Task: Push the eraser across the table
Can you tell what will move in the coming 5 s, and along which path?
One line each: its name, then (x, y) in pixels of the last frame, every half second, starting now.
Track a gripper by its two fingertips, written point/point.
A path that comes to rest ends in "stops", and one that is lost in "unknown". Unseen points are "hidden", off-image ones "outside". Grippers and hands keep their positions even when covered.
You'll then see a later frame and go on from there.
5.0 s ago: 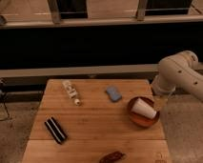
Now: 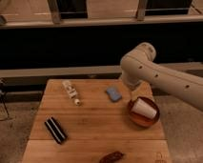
robot's right gripper: (134, 107)/(120, 87) (128, 105)/(113, 87) (123, 104)/(107, 87) (116, 106)/(99, 89) (107, 108)/(90, 92) (100, 110)/(81, 95) (93, 115)/(74, 100) (90, 120)/(70, 105) (85, 125)/(65, 110) (81, 127)/(61, 113) (76, 129)/(56, 115)

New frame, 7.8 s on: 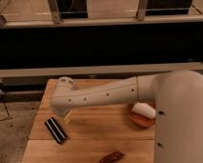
robot's right gripper: (65, 131)/(46, 115) (64, 130)/(46, 115) (62, 129)/(49, 118) (58, 128)/(55, 125) (56, 129)/(55, 129) (57, 131)/(56, 130) (61, 136)/(51, 129) (64, 140)/(48, 127) (59, 136)/(51, 130) (56, 131)/(55, 130) (55, 131)/(54, 131)

